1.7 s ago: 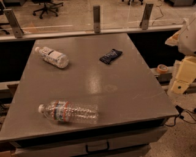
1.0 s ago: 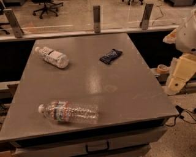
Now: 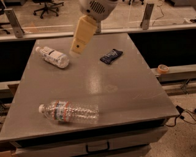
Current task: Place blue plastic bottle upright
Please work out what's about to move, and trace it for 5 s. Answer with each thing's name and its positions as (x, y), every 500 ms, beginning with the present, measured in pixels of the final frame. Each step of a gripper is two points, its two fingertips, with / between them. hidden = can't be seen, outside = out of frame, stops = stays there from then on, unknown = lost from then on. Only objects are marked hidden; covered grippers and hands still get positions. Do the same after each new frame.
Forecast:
plastic bottle with blue and white label: (52, 57) (52, 57) (52, 57) (52, 57) (52, 57) (52, 57) (52, 57) (56, 54) (57, 48) (56, 41) (54, 36)
robot gripper: (73, 55)/(84, 18) (73, 55)/(84, 18) (61, 55)/(74, 24) (42, 56)/(58, 32) (32, 56)/(54, 37) (30, 58)/(56, 41) (37, 61)/(59, 45) (46, 57)/(56, 47) (45, 49)/(55, 39) (44, 40)/(53, 31) (42, 33)/(50, 25)

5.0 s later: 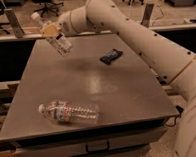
plastic bottle with blue and white label: (54, 36) (57, 33) (60, 29) (65, 29) (72, 33) (77, 38) (77, 42) (79, 46) (83, 49) (87, 53) (89, 57)
robot gripper: (42, 33)/(50, 25) (45, 30)/(53, 21) (49, 27)/(57, 18) (54, 26)/(63, 18) (62, 32)/(71, 22) (68, 37)/(77, 27) (69, 42)/(78, 31) (71, 46)/(80, 36) (76, 49)/(85, 40) (80, 53)/(89, 43) (82, 57)/(91, 47)

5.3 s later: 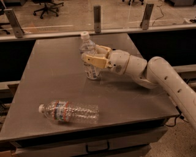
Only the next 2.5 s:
robot gripper: (83, 57)/(92, 47) (84, 58)/(94, 48) (88, 60)/(98, 50) (95, 69)/(110, 45) (111, 62)/(127, 31) (124, 53)/(141, 17)

